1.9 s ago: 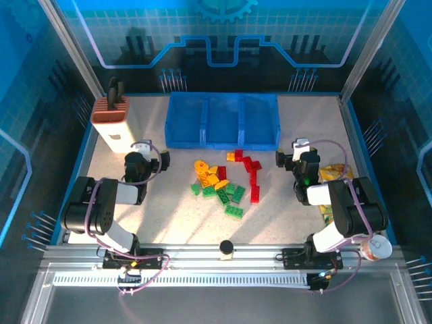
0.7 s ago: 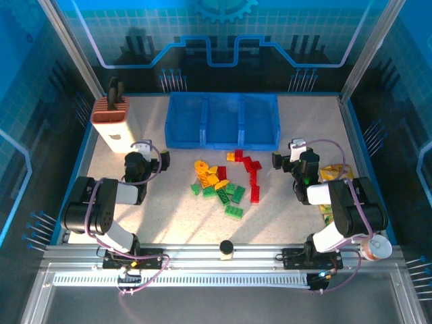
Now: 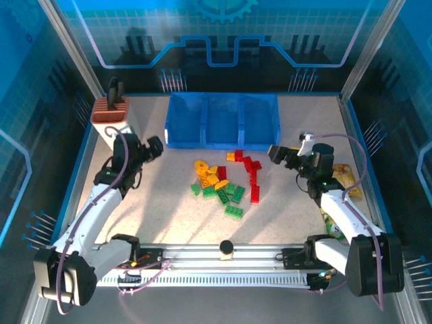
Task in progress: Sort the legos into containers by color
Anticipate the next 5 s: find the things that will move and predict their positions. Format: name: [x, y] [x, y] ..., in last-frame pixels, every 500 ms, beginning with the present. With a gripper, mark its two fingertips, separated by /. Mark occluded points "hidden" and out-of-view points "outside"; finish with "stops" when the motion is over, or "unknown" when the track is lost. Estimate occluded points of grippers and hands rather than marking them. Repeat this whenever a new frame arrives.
small green brick: [196, 189] hidden hidden [196, 189] [196, 189] [196, 189] hidden hidden hidden hidden [179, 134]
robot's left gripper: [132, 152]/[155, 142] [170, 185]/[187, 177] [182, 194]/[196, 192] [187, 189]/[199, 188] [188, 189]/[198, 188] [189, 191]/[197, 191] [187, 182]/[193, 182] [180, 146]/[186, 145] [175, 125]/[181, 124] [180, 130]/[186, 129] [176, 130]/[189, 127]
robot's right gripper: [272, 147]/[290, 149] [260, 166]/[278, 167] [248, 195]/[266, 191] [249, 196]/[267, 192] [246, 195]/[265, 191] [245, 194]/[264, 190] [246, 197]/[266, 193] [247, 203]/[267, 199] [247, 207]/[265, 203] stops

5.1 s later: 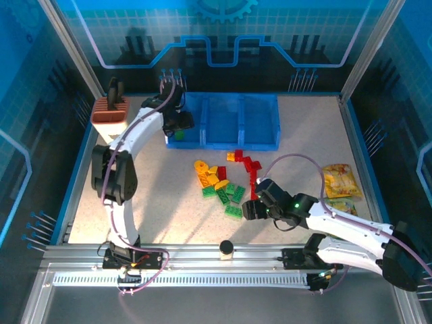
robot's left gripper: [174, 128]/[188, 125] [166, 150]/[179, 146] [154, 172]/[167, 168] [149, 181]/[163, 178] [147, 182]/[160, 179] [146, 182]/[160, 179] [146, 182]/[160, 179] [146, 182]/[160, 179] [146, 182]/[160, 179] [148, 182]/[161, 180] [161, 186]/[177, 184]
robot's right gripper: [247, 208]/[265, 205] [236, 206]/[253, 200] [224, 190]/[238, 186] [226, 190]/[237, 187] [228, 189]/[235, 187] [222, 171]/[228, 169] [190, 139]/[196, 136] [181, 131]/[187, 129] [182, 135]/[189, 132] [178, 135]/[191, 131] [196, 129]/[213, 124]

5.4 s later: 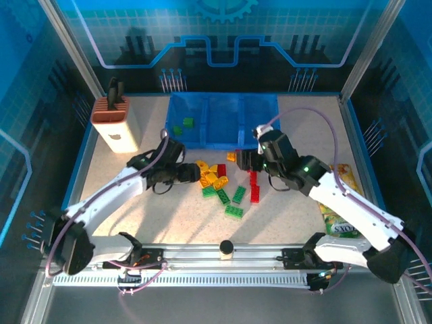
round-ended yellow brick: [201, 166] [201, 166] [201, 166] [202, 165] [203, 165] [205, 165] [204, 166] [208, 156] [214, 140] [217, 131] [219, 128]
robot's left gripper: [181, 177]/[197, 175] [191, 169]/[207, 164] [193, 166]/[207, 160] [195, 165]/[202, 162] [193, 166]/[204, 163] [197, 165]/[208, 161] [197, 165]/[209, 161] [197, 168]/[206, 165] [202, 155]/[212, 152] [218, 118]/[228, 116] [214, 125]/[224, 124]
robot's right gripper: [241, 155]/[259, 152] [252, 168]/[270, 166] [256, 172]/[274, 170] [258, 172]/[276, 171] [261, 171]/[278, 171] [263, 171]/[280, 171] [264, 173]/[281, 172] [264, 173]/[281, 173] [265, 175]/[282, 175] [271, 182]/[287, 182] [273, 187]/[290, 187]

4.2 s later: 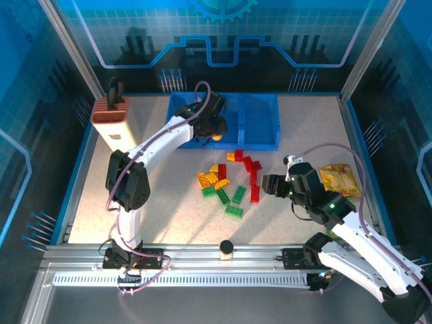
long red brick: [255, 194] [255, 194] [255, 194] [255, 194] [255, 194] [255, 194] [255, 194] hidden hidden [254, 132] [252, 136]
robot's left gripper: [211, 132]/[221, 129] [215, 126]/[225, 125] [213, 126]/[226, 125] [208, 125]/[222, 123] [184, 155]/[198, 154] [175, 178]/[189, 177] [167, 186]/[181, 185] [167, 190]/[180, 189] [171, 201]/[184, 201] [170, 205]/[184, 204] [180, 198]/[197, 198]
robot's right gripper: [266, 178]/[283, 178] [273, 185]/[290, 185] [273, 187]/[290, 187] [268, 190]/[285, 190] [261, 196]/[277, 196] [249, 194]/[264, 194] [251, 196]/[259, 196] [253, 157]/[261, 157] [252, 129]/[259, 129] [248, 130]/[258, 131] [251, 131]/[264, 131]

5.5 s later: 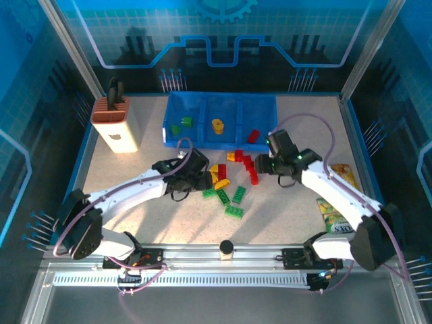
sloped yellow brick: hidden [204, 181] [204, 181] [203, 181] [203, 181] [203, 181] [202, 181] [202, 181] [202, 180] [203, 172] [213, 128]
robot's left gripper: [190, 184]/[207, 182] [195, 180]/[210, 177] [197, 177]/[212, 175] [194, 176]/[211, 174] [192, 182]/[209, 180] [192, 181]/[207, 179] [192, 173]/[206, 171] [194, 176]/[207, 173] [194, 176]/[205, 174] [197, 171]/[203, 170] [209, 120]/[216, 119]
robot's right gripper: [260, 164]/[274, 164] [270, 188]/[284, 190] [271, 189]/[284, 191] [267, 191]/[281, 192] [265, 192]/[279, 193] [266, 192]/[280, 192] [265, 192]/[279, 193] [267, 197]/[280, 198] stops

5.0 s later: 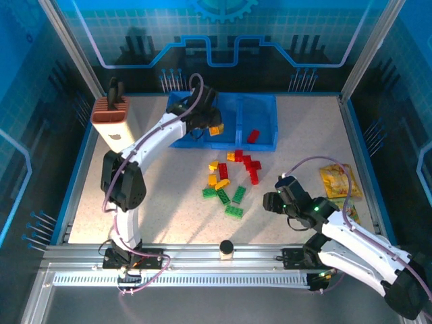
sloped yellow brick: [213, 128] [219, 128] [226, 138] stops
square yellow brick: [212, 180] [212, 180] [212, 180] [212, 180] [212, 180] [212, 181] [213, 169] [216, 147] [218, 131] [221, 136] [221, 136]
robot's left gripper: [209, 121]/[216, 120] [215, 121]/[221, 120] [212, 115]/[228, 114] [203, 150]/[219, 151] [201, 172]/[215, 172] [203, 179]/[217, 179] [208, 179]/[215, 179] [216, 141]/[223, 141] [213, 130]/[220, 130] [209, 129]/[225, 129] [191, 174]/[208, 176]
robot's right gripper: [267, 199]/[280, 200] [268, 201]/[282, 202] [267, 202]/[280, 203] [261, 203]/[274, 203] [258, 203]/[271, 203] [259, 203]/[272, 204] [261, 204]/[274, 204] [262, 205]/[275, 206] [269, 205]/[282, 206] [269, 206]/[282, 207] [263, 205]/[279, 204]

